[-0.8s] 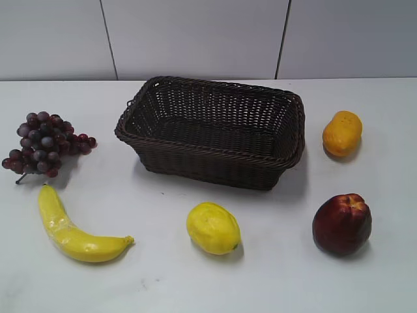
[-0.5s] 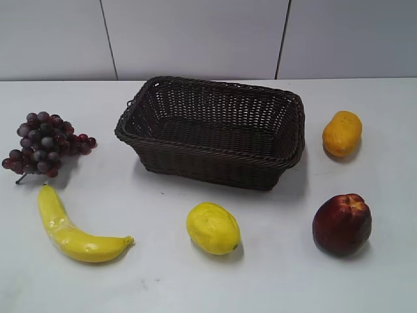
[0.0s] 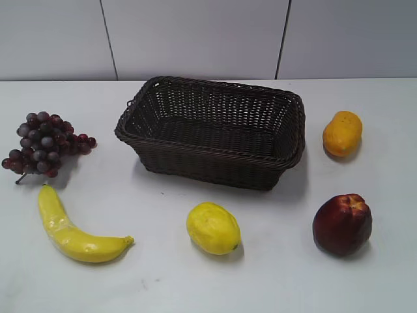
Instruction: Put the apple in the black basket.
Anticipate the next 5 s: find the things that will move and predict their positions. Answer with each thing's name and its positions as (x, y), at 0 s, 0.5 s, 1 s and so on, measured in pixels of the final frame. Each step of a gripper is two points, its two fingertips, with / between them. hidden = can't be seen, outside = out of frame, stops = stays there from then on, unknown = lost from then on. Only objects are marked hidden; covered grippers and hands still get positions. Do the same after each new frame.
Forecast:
dark red apple: (342, 224) (342, 224) (342, 224) (339, 217) (318, 154) (296, 92) (266, 91) (233, 133) stops
black robot gripper: outside outside (388, 174)/(413, 166) (329, 206)/(371, 193) (305, 148)/(347, 135) (281, 90)/(324, 77) (250, 91)/(290, 79) (218, 125)/(255, 113) (225, 67)/(265, 50) outside outside

